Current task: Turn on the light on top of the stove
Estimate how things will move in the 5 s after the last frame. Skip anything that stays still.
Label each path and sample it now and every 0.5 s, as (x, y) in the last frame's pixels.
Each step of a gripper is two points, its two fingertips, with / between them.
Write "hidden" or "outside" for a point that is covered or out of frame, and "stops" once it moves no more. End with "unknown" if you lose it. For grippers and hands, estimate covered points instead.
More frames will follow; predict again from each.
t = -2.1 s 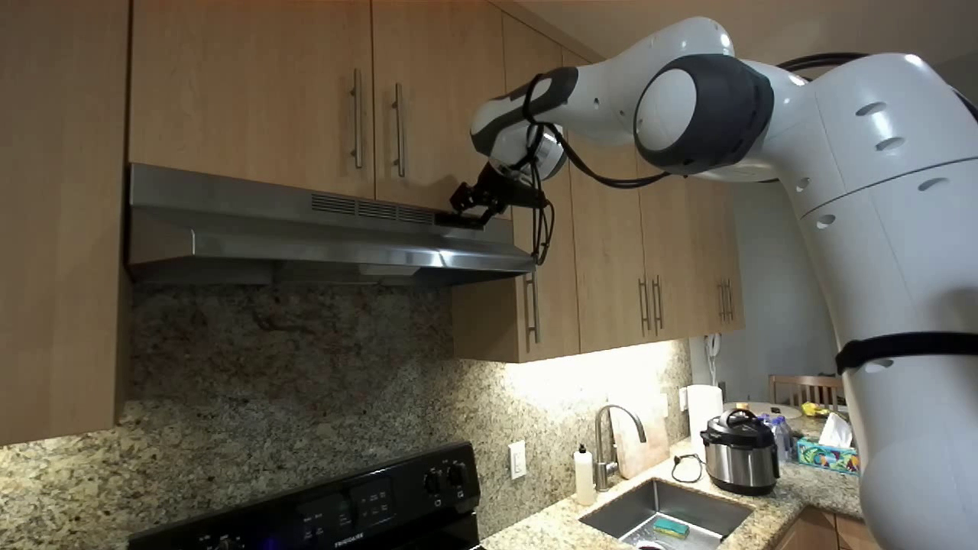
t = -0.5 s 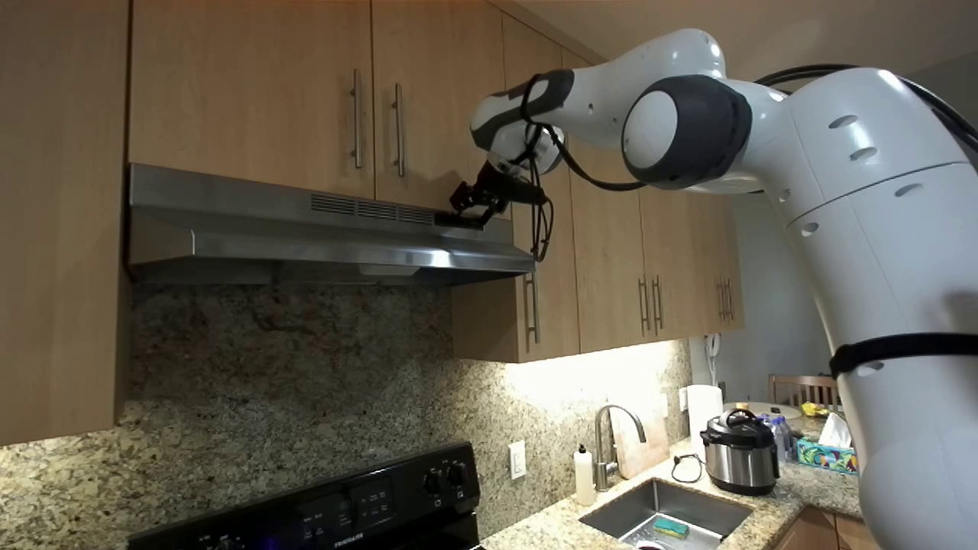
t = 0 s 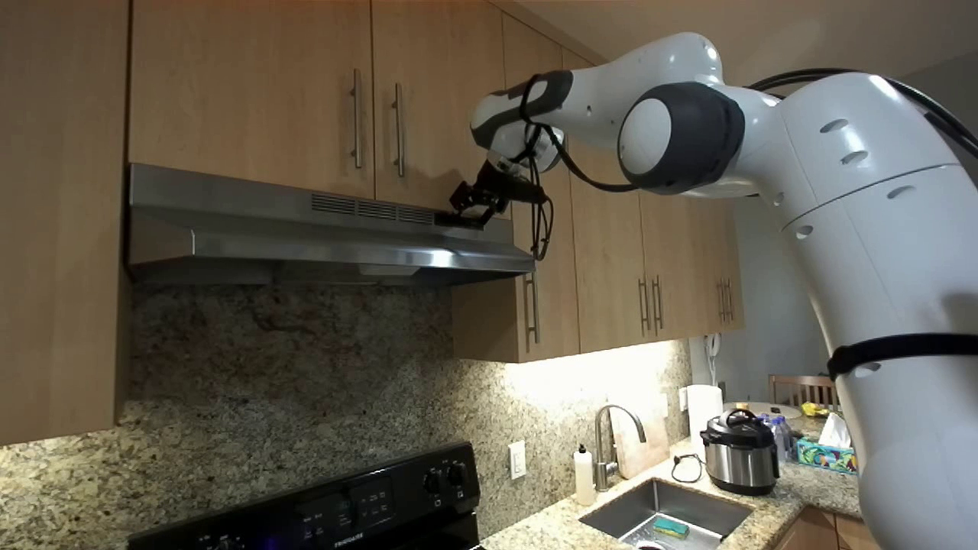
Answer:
gripper: (481, 225)/(454, 222) (481, 224)/(454, 222) (481, 224)/(454, 221) (481, 223)/(454, 221) (479, 213)/(451, 210) (477, 207)/(449, 204) (475, 203)/(448, 200) (475, 200)/(447, 197) (475, 208)/(447, 206) (476, 217)/(448, 215) (475, 218)/(447, 216)

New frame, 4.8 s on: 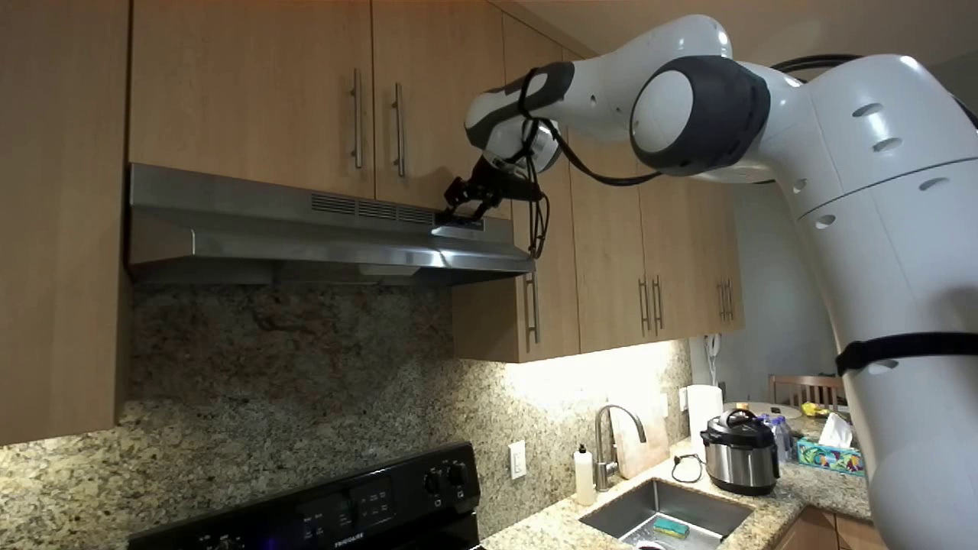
gripper: (476, 218)/(448, 216) (475, 218)/(447, 216) (473, 218)/(446, 216) (473, 218)/(445, 216) (469, 219)/(440, 216) (462, 221)/(433, 218) (462, 221)/(433, 218) (463, 227)/(433, 222) (462, 234)/(431, 230) (463, 231)/(432, 228) (466, 226)/(435, 223)

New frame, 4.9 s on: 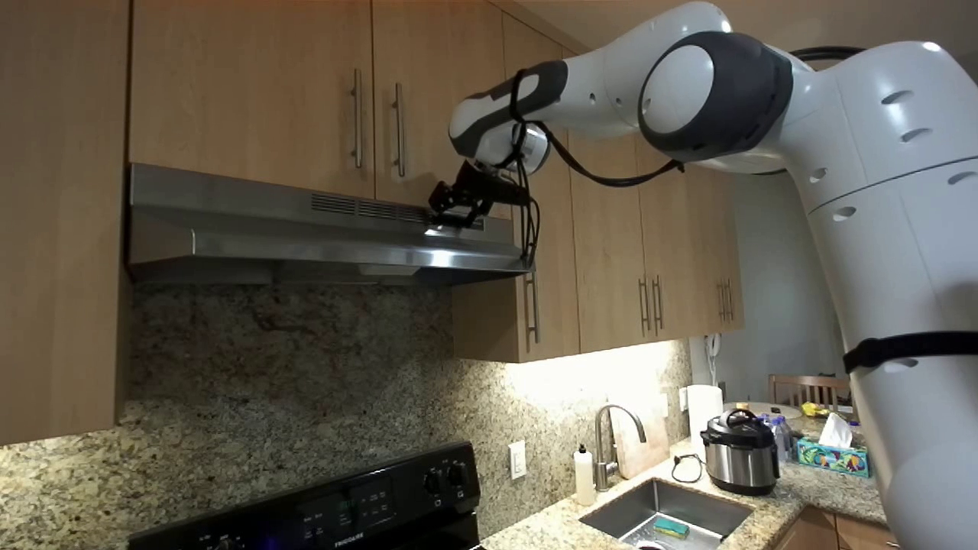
gripper: (466, 226)/(435, 223) (465, 226)/(434, 223) (465, 227)/(433, 224) (463, 230)/(432, 228) (464, 229)/(433, 228) (464, 229)/(433, 228) (470, 202)/(438, 201) (461, 208)/(429, 204) (466, 220)/(434, 215) (469, 224)/(437, 219) (466, 229)/(434, 222)

